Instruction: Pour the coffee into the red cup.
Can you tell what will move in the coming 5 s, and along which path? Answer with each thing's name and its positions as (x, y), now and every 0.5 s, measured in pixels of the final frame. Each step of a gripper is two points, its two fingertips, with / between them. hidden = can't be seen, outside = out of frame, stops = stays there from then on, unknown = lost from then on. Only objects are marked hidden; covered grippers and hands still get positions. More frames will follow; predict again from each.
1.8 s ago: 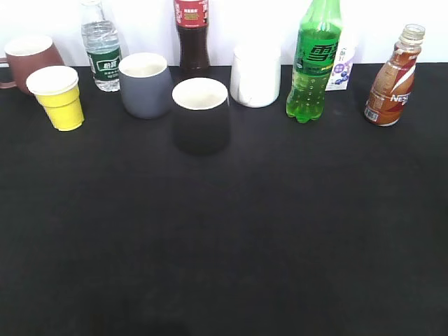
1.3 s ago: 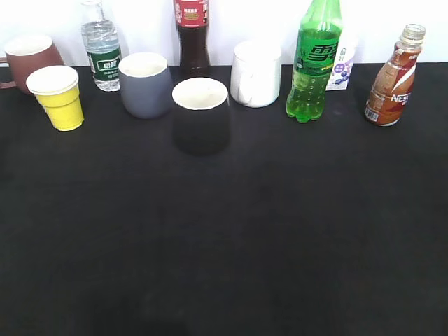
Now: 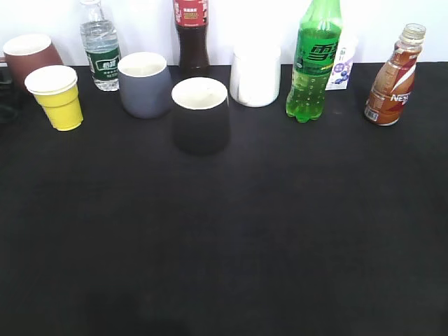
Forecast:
red mug: (32, 63) (32, 63) (32, 63) (29, 56) (12, 31) (27, 40) (72, 87) (96, 121) (105, 133) stops
brown Nescafe coffee bottle: (394, 79) (394, 79) (394, 79) (394, 79) (394, 79) (394, 79) (394, 79) (394, 79) (395, 79) (400, 70) (408, 55)
robot's left gripper: outside/(0, 76) outside/(12, 69) outside/(15, 68) (8, 65)/(11, 65) outside outside (73, 95)/(77, 97) (77, 103)/(80, 105) stops
robot's right gripper: outside outside outside outside outside outside outside outside (395, 97)/(439, 96) (367, 92)/(404, 89) (366, 88)/(396, 83)

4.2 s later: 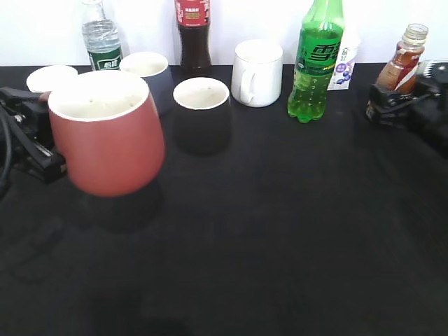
red mug: (105, 133) (105, 133) (106, 133) (119, 143) (149, 169) (150, 175) (151, 177) (152, 179) (153, 181) stops
brown Nescafe coffee bottle: (395, 78) (403, 64) (391, 55) (307, 61) (218, 62) (209, 86) (209, 93) stops
robot's left gripper: (77, 102)/(80, 104) (77, 102)/(80, 104) (77, 101)/(81, 103) (101, 112)/(105, 114) (127, 132)/(130, 135) (129, 135)/(132, 138) stops
robot's right gripper: (377, 92)/(417, 89) (367, 95)/(397, 93) (380, 81)/(414, 75) (242, 94)/(274, 76) (206, 91)/(226, 55) (213, 93)/(219, 52) (214, 90)/(216, 50) (215, 89)/(215, 49) (216, 85)/(216, 46) stops

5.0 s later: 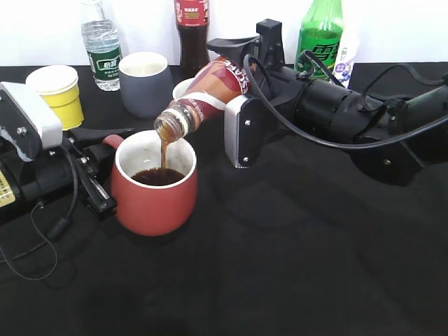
red mug: (153, 183) (154, 183) (154, 184) (154, 185) (154, 185) (154, 186) (154, 185) (154, 185) (154, 185) (147, 173) (113, 143)
brown Nescafe coffee bottle: (209, 92) (209, 94) (209, 95) (209, 95) (209, 96) (209, 96) (209, 96) (208, 95) (208, 94) (216, 72) (230, 45)
robot's left gripper: (131, 136)/(135, 140) (131, 137)/(135, 140) (132, 137)/(135, 141) (132, 138)/(135, 141) (132, 138)/(135, 141) (132, 138)/(135, 141) (132, 138)/(135, 141) (132, 138)/(135, 141) (131, 137)/(135, 141) (125, 131)/(129, 134) (88, 105)/(93, 108)
robot's right gripper: (216, 84)/(215, 45) (216, 83)/(215, 45) (216, 83)/(214, 45) (217, 83)/(214, 45) (217, 83)/(214, 45) (217, 82)/(214, 45) (217, 82)/(214, 44) (217, 82)/(213, 45) (216, 82)/(214, 44) (207, 88)/(221, 47) (200, 80)/(227, 55)

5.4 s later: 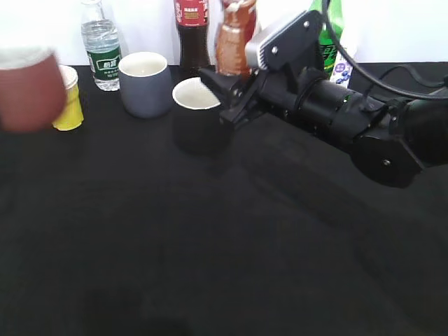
red mug: (27, 88) hidden (17, 46) (34, 59) (35, 63) stops
brown Nescafe coffee bottle: (236, 41) (239, 39) (239, 39) (239, 39) (239, 39) (257, 38) (325, 39) (419, 43) (402, 59) (391, 67) (390, 68)
robot's left gripper: outside outside outside (6, 58)/(12, 57) outside/(16, 63) outside/(0, 82) outside outside/(23, 46) outside/(23, 46) outside/(23, 46) outside/(6, 125)
robot's right gripper: (206, 74)/(235, 51) (210, 70)/(239, 49) (210, 70)/(239, 49) (210, 70)/(239, 49) (210, 70)/(239, 49) (210, 67)/(240, 47) (348, 68)/(388, 59) (395, 69)/(431, 67) (366, 82)/(396, 80) (368, 99)/(404, 97) (399, 129)/(441, 126)

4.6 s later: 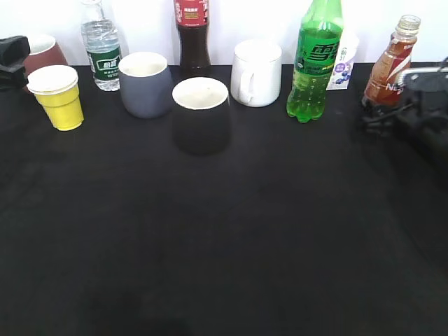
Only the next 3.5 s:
robot's left gripper: outside/(23, 46) outside outside outside outside outside stops
robot's right gripper: (374, 106)/(411, 105) (413, 173)/outside outside outside outside outside outside outside

